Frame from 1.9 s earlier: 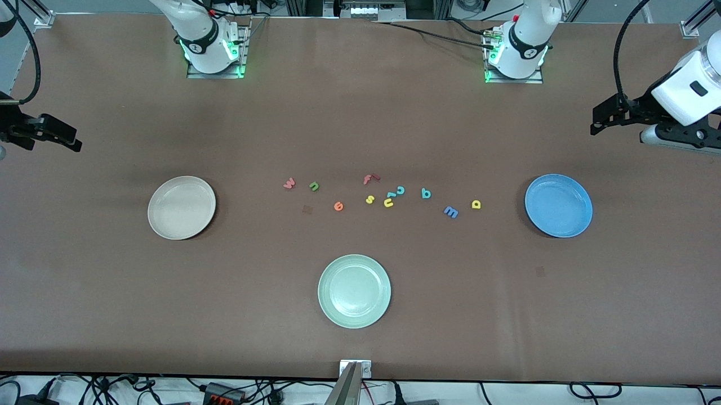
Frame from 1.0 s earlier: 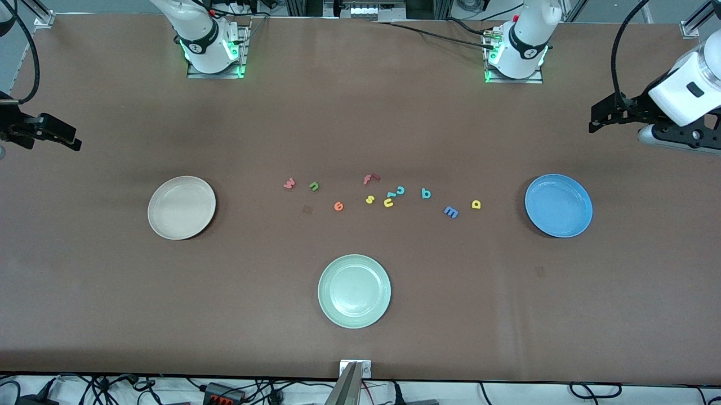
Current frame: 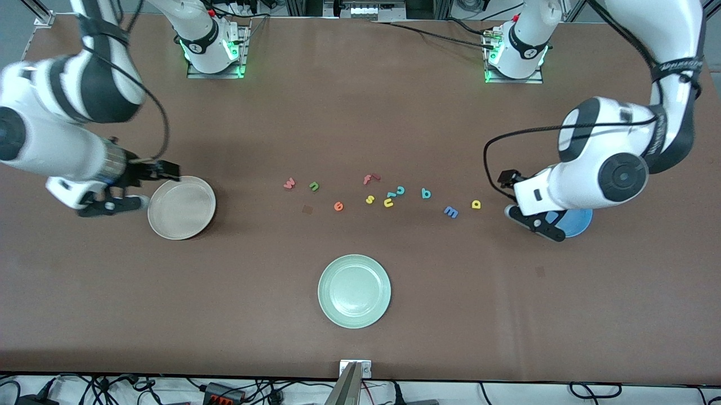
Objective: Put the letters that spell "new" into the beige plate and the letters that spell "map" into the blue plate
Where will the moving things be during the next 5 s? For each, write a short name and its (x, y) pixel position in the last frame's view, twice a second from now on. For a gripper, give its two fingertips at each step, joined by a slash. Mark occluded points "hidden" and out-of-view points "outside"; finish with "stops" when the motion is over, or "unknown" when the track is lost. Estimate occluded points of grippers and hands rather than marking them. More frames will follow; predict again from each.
blue letter m: (451, 211) (451, 211) (451, 211) (451, 211) (451, 211) hidden hidden hidden hidden hidden (557, 211)
robot's left gripper: (504, 184)/(536, 201) (468, 209)/(499, 207) (449, 219)/(471, 201) (445, 221)/(459, 204) (446, 216)/(452, 209) (451, 212)/(457, 206) (507, 206)/(516, 203) (570, 209)/(579, 210) (553, 209)/(567, 212) (518, 200)/(549, 207) (467, 204)/(494, 213)
robot's right gripper: (139, 180)/(176, 176) (226, 189)/(259, 185) (266, 186)/(294, 197) (278, 178)/(300, 194) (276, 175)/(297, 190) (279, 178)/(296, 190) (286, 182)/(293, 187) (274, 189)/(281, 193) (179, 201)/(187, 204) (180, 202)/(192, 205) (193, 209)/(223, 213)

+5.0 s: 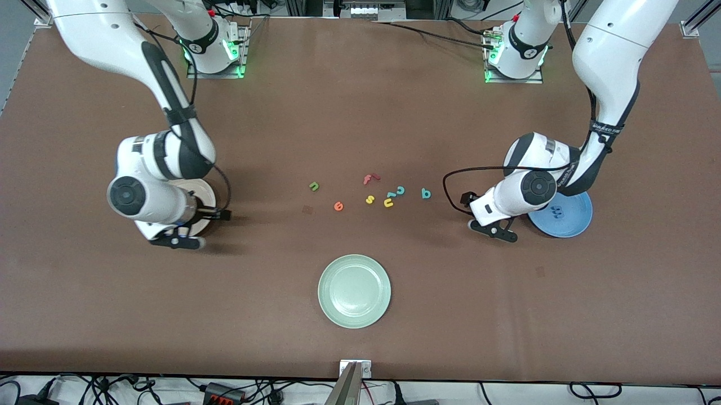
robot's left gripper: (467, 204)/(494, 213) (467, 203)/(485, 209) (472, 204)/(480, 206) (507, 189)/(517, 191) (530, 196)/(539, 197) (534, 198)/(547, 200) (494, 189)/(525, 196) (426, 181)/(455, 187) (421, 189)/(442, 194) (420, 193)/(439, 197) (424, 196)/(432, 197)
robot's right gripper: (193, 209)/(223, 213) (255, 201)/(285, 198) (295, 195)/(320, 188) (303, 190)/(322, 184) (307, 189)/(319, 185) (309, 188)/(316, 186) (295, 190)/(301, 188) (297, 186)/(303, 185) (299, 183)/(308, 181) (296, 184)/(314, 180) (297, 180)/(315, 181)

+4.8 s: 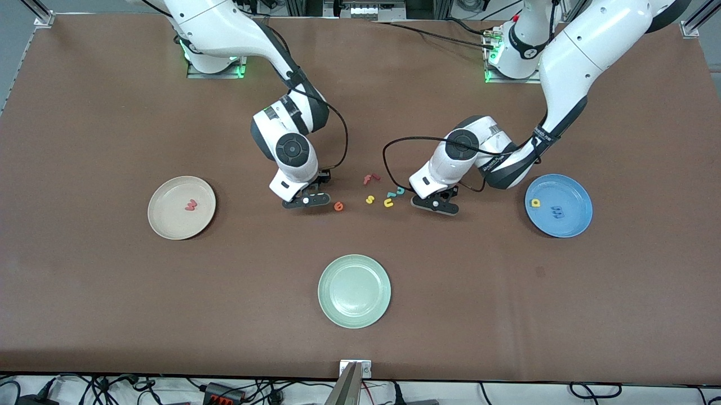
robot's left gripper: (420, 194)/(433, 197) (447, 197)/(455, 199) (524, 196)/(533, 199) (563, 194)/(572, 196) (554, 188)/(573, 194) (569, 171)/(606, 184) (596, 164)/(638, 176) (593, 167)/(630, 173) (585, 165)/(628, 168) stops
robot's right gripper: (297, 182)/(315, 180) (299, 177)/(316, 181) (300, 177)/(314, 181) (303, 179)/(311, 181) (292, 187)/(300, 190) (204, 203)/(212, 205) (168, 200)/(177, 201) (158, 204)/(176, 205) (224, 217)/(254, 211) (286, 203)/(315, 195) (317, 205)/(338, 199)

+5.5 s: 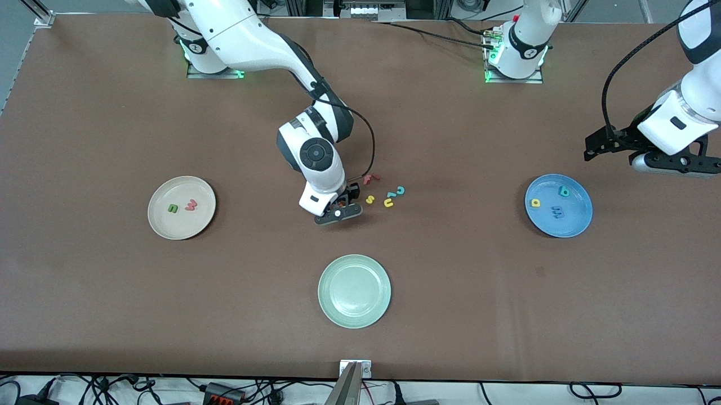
robot's right gripper: (327, 204)/(345, 199) (327, 206)/(344, 201) (331, 206)/(340, 203) (313, 215)/(321, 213) (234, 215)/(243, 216) (181, 197)/(190, 198) (172, 187)/(183, 188) (144, 196)/(174, 199) (98, 204)/(134, 208) (20, 179)/(62, 185) (14, 165)/(61, 169)

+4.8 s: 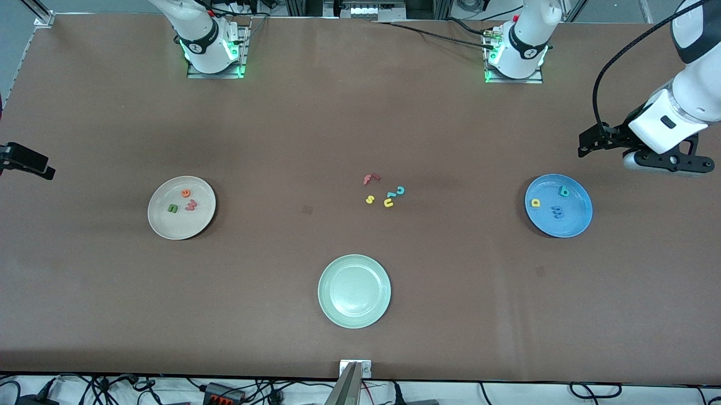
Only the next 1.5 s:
robot's right gripper: (5, 171)/(53, 174) (23, 151)/(69, 154) (23, 144)/(69, 146) (24, 144)/(69, 146)

